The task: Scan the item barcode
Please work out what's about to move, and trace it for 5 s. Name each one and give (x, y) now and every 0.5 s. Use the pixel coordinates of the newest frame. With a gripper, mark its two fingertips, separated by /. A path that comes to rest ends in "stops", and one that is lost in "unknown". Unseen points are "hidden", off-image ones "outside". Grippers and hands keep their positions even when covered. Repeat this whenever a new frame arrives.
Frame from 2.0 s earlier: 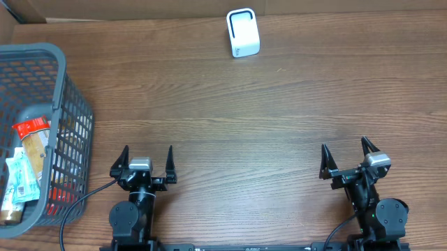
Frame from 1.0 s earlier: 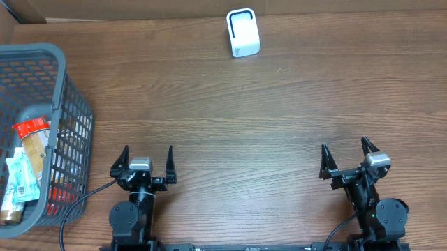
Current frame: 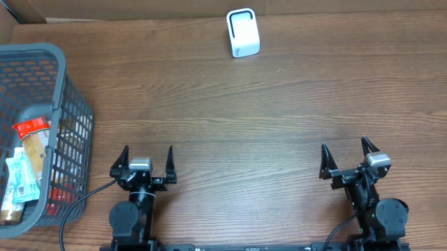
orange-ended spaghetti packet: (45, 165) (45, 165) (45, 165) (45, 165) (45, 165) hidden (45, 165) (45, 165) (45, 165) (44, 163) (37, 158)
robot's left gripper: (131, 147)/(168, 148) (131, 147)/(168, 148) (131, 147)/(168, 147) (122, 148)/(162, 148) (109, 131)/(154, 131) (139, 104)/(177, 102) (41, 102)/(80, 76) (6, 179)/(24, 138) (29, 194)/(46, 159) (46, 196)/(62, 170) (52, 177)/(53, 176)
robot's right gripper: (324, 145)/(361, 138) (324, 145)/(361, 138) (323, 145)/(360, 138) (322, 149)/(359, 141) (325, 134)/(363, 124) (311, 115)/(345, 105) (306, 119)/(338, 112) (306, 120)/(337, 114) (307, 120)/(338, 114) (306, 119)/(337, 116) (304, 120)/(335, 118)

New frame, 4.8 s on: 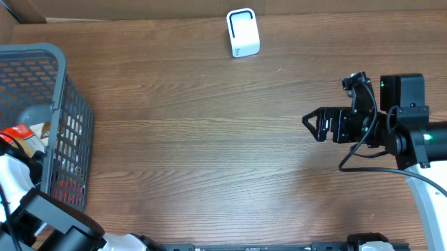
orange-ended spaghetti packet: (42, 164) (29, 149) (45, 145) (51, 146) (51, 146) (51, 146) (50, 146) (33, 137) (31, 111) (129, 79) (213, 96)
small teal packet: hidden (23, 178) (23, 180) (23, 180) (23, 180) (23, 180) (22, 179) (25, 177) (33, 175) stops
white tube with gold cap: hidden hidden (16, 185) (16, 185) (16, 185) (16, 185) (15, 184) (18, 182) (24, 178) stops
grey plastic basket: (34, 138) (34, 138) (34, 138) (34, 138) (34, 138) (34, 138) (32, 137) (33, 133) (37, 128) stops
robot's left gripper: (51, 181)/(55, 176) (43, 166)/(44, 165) outside outside (5, 140)/(26, 119) (46, 164)/(73, 143) (56, 149)/(59, 147) (23, 122)/(26, 119) outside (120, 58)/(124, 57) (240, 99)/(244, 99)

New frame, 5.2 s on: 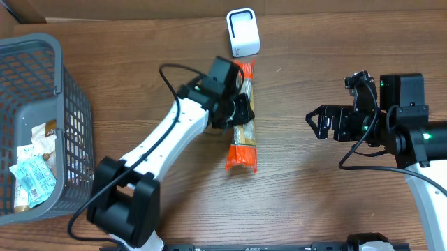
orange-ended spaghetti packet: (243, 115) (275, 130) (284, 133) stops
robot's left gripper: (245, 118)/(249, 117) (276, 131)/(280, 130) (251, 119)/(282, 111) (125, 93)/(163, 75) (33, 134)/(62, 99) (27, 151)/(50, 119) (42, 171)/(60, 141) (23, 189)/(39, 157) (28, 195)/(47, 166) (37, 195)/(51, 173) (45, 179)/(46, 178)

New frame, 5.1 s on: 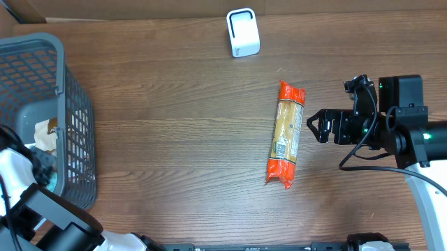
small teal packet: (40, 174) (27, 118) (141, 95) (233, 128) (250, 137) stops
robot's left gripper: (41, 174)/(42, 173) (3, 95)/(4, 94) (140, 80)/(142, 79) (238, 127)/(244, 127) (213, 92)/(245, 89) (51, 96)/(83, 66) (13, 163)/(29, 124) (38, 181)/(55, 149) (50, 200)/(65, 168) (50, 186)/(63, 155) (51, 178)/(63, 148)

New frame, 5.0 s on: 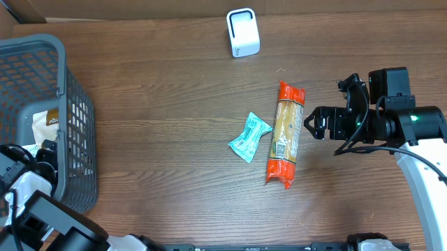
cream and brown snack pouch: (59, 141) (57, 135) (48, 121) (53, 130) (61, 144) (61, 144) (61, 144) (60, 144) (51, 130) (29, 97) (18, 65)
robot's left gripper: (51, 178)/(63, 148) (57, 157)/(59, 153) (49, 141)/(50, 138) outside outside (18, 149)/(37, 119) (53, 158)/(76, 136) (62, 151)/(70, 143) (69, 148)/(69, 147) (17, 110)/(17, 110) outside

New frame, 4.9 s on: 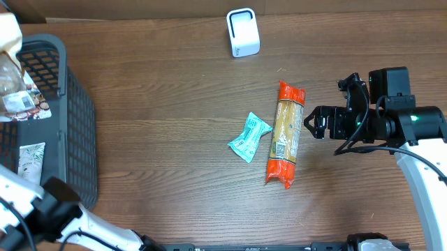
cream and brown snack pouch: (10, 71) (47, 40) (175, 63) (221, 119) stops
robot's left gripper: outside (39, 46)/(39, 46) (165, 70)/(165, 70) (212, 120)/(212, 120) (206, 111)/(215, 110) (81, 93)/(106, 78) outside/(12, 136) (23, 159)/(42, 144) (23, 173)/(42, 162) (9, 193)/(28, 180) (29, 184)/(38, 178)

